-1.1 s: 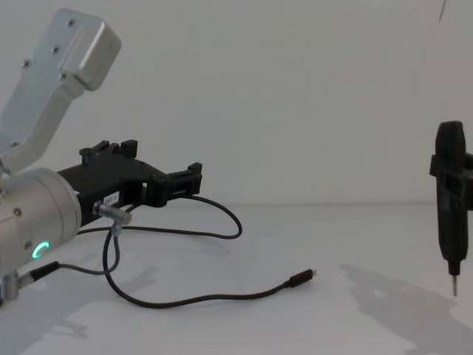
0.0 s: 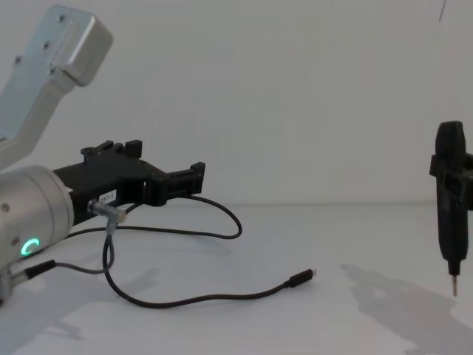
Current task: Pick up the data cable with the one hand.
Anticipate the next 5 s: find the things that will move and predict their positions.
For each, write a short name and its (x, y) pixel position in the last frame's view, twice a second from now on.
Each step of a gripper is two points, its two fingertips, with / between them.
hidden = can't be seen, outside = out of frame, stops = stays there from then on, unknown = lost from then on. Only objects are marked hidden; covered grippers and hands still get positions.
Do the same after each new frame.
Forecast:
left gripper: (137, 148)/(200, 170) (143, 163)/(201, 185) (117, 192)/(163, 209) (127, 207)/(164, 227) (149, 227)/(177, 255) (176, 249)/(196, 287) (188, 257)/(207, 299) (200, 262)/(218, 297) (214, 273)/(227, 294) (227, 297)/(230, 304) (227, 291)/(229, 298)

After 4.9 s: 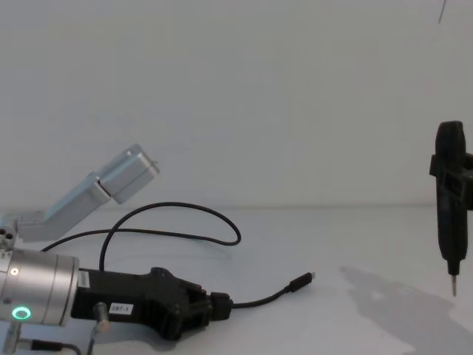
black data cable: (166, 257) (163, 226) (160, 204) (158, 204) (156, 209) (153, 214) stops
black test pen: (452, 197) (452, 197) (452, 197) (443, 173) (432, 142) (421, 112) (395, 83) (366, 79) (346, 87) (334, 90) (328, 91)
left gripper: (228, 302)/(230, 309) (223, 246)/(226, 251) (218, 202)/(221, 207) (214, 198)/(217, 204) (211, 204)/(214, 210) (208, 210)/(211, 216) stops
right gripper: (433, 166)/(455, 163) (433, 166)/(455, 163) (433, 166)/(455, 163) (426, 140)/(447, 138) (417, 108)/(436, 108) (408, 75)/(425, 77) (385, 44)/(400, 48) (358, 41)/(370, 46) (338, 52)/(349, 57) (325, 55)/(336, 60) (319, 55)/(330, 61)

